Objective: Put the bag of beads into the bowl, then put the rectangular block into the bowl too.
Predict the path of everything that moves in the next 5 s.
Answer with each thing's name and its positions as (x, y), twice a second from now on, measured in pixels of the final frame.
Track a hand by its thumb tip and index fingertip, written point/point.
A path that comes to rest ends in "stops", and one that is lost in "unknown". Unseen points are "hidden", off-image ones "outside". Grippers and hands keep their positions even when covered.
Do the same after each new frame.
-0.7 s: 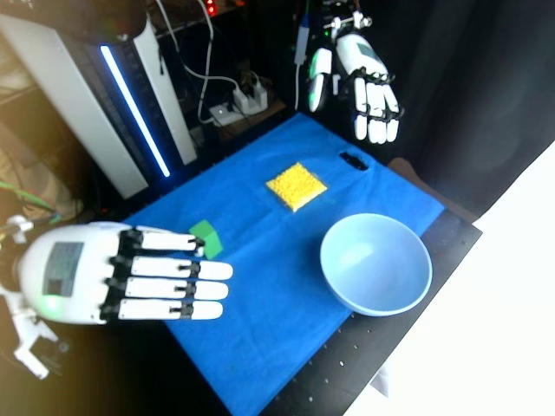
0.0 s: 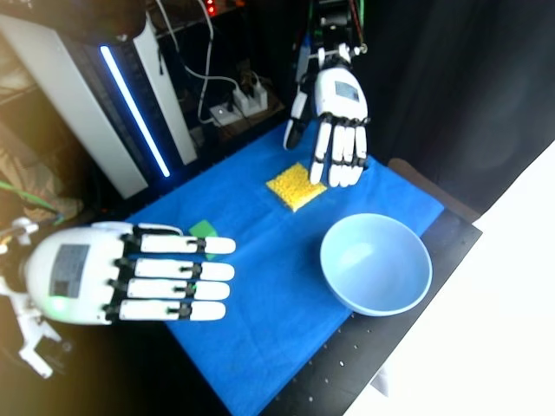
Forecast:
bag of yellow beads: (297, 186) (297, 186) (306, 168) (346, 179) (369, 234) (369, 273) stops
green rectangular block: (206, 239) (206, 239) (206, 239) (206, 239) (206, 239) (206, 239) (206, 239) (206, 239) (206, 239) (215, 233) (227, 224)
left robot hand: (184, 237)/(235, 245) (184, 237)/(236, 245) (186, 238)/(238, 246) (191, 241)/(242, 252) (194, 240)/(247, 250) (193, 231)/(248, 239) (192, 221)/(248, 227) (195, 222)/(251, 227) (195, 228)/(244, 241) (202, 228)/(238, 236) (207, 222)/(233, 217)
right robot hand: (287, 148)/(314, 183) (285, 165)/(303, 202) (296, 160)/(307, 187) (339, 169)/(354, 200) (349, 200)/(406, 250) (323, 189)/(402, 234) (296, 132)/(356, 147) (284, 118)/(347, 121) (282, 119)/(343, 124) (280, 123)/(338, 132) (281, 125)/(341, 136)

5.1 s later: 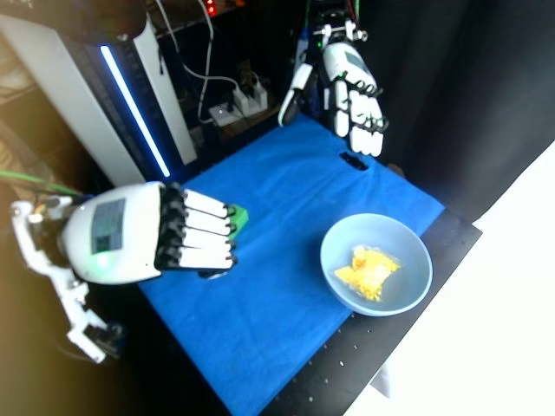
bag of yellow beads: (369, 273) (369, 273) (369, 273) (369, 273) (369, 273) (369, 273) (369, 273) (369, 273) hidden (371, 262) (371, 262)
green rectangular block: (230, 223) hidden hidden (244, 225) (235, 226) (228, 228) (225, 230) hidden (364, 292) stops
left robot hand: (208, 221)/(232, 213) (216, 209)/(253, 206) (224, 202)/(267, 204) (229, 211)/(260, 218) (223, 215)/(253, 220) (215, 216)/(247, 218) (230, 213)/(268, 207) (327, 207)/(378, 195) (369, 211)/(441, 195) (300, 199)/(384, 186) (177, 177)/(198, 168)
right robot hand: (282, 126)/(342, 136) (283, 126)/(342, 136) (284, 126)/(343, 135) (283, 126)/(344, 136) (282, 125)/(344, 138) (281, 126)/(343, 140) (281, 128)/(341, 143) (284, 128)/(345, 142) (284, 129)/(347, 141) (278, 117)/(344, 123) (265, 85)/(332, 72)

